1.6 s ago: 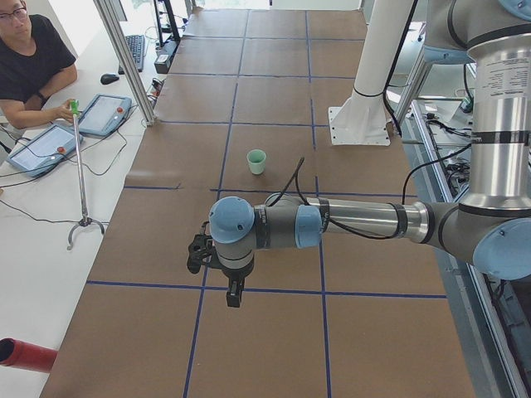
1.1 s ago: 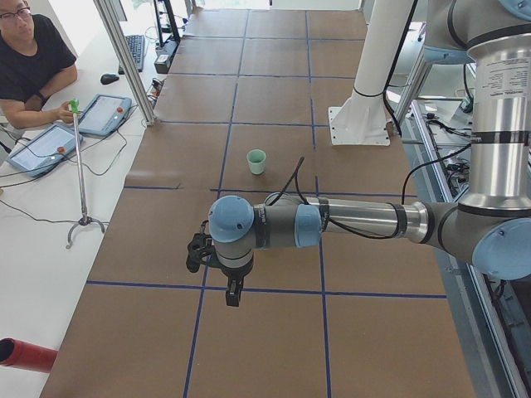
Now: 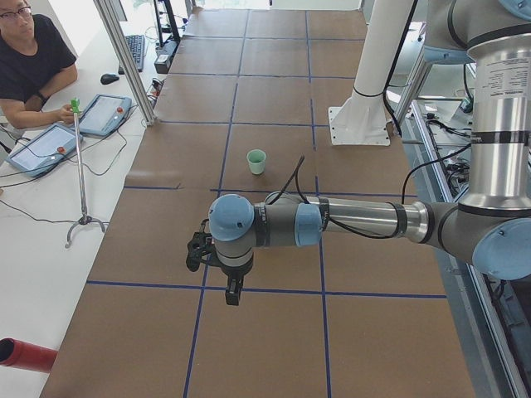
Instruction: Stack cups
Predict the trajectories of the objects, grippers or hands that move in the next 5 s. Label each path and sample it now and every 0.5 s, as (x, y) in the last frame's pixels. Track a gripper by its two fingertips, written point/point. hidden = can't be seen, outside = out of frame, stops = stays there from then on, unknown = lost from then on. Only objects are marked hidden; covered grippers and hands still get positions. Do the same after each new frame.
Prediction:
light green cup: hidden hidden hidden hidden (254, 226) (254, 226) (254, 226) (254, 226) (254, 226) (252, 215) (251, 186)
robot's left gripper: (236, 297)/(242, 265) (236, 297)/(242, 265) (238, 299)/(244, 267) (237, 271)/(241, 242) (242, 248)/(244, 223) (253, 242)/(253, 219) (255, 246)/(255, 224) (253, 246)/(253, 225) (254, 242)/(254, 226) (252, 220)/(252, 219) (250, 180)/(249, 180)

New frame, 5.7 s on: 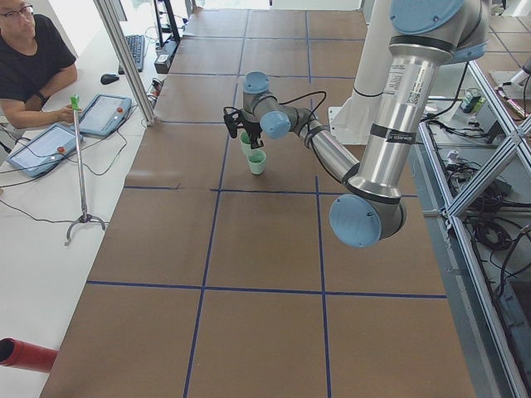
light green cup: (250, 143) (252, 146) (254, 148) (255, 152) (256, 156) (256, 160) stops
robot's left gripper: (254, 149)/(253, 148) (256, 149)/(256, 149) (258, 152)/(258, 151) (260, 153)/(260, 152) (261, 157)/(257, 149) (240, 178)/(240, 162) (226, 224)/(231, 203) (222, 273)/(229, 247) (230, 280)/(238, 251) (234, 278)/(241, 248) (237, 281)/(243, 251)

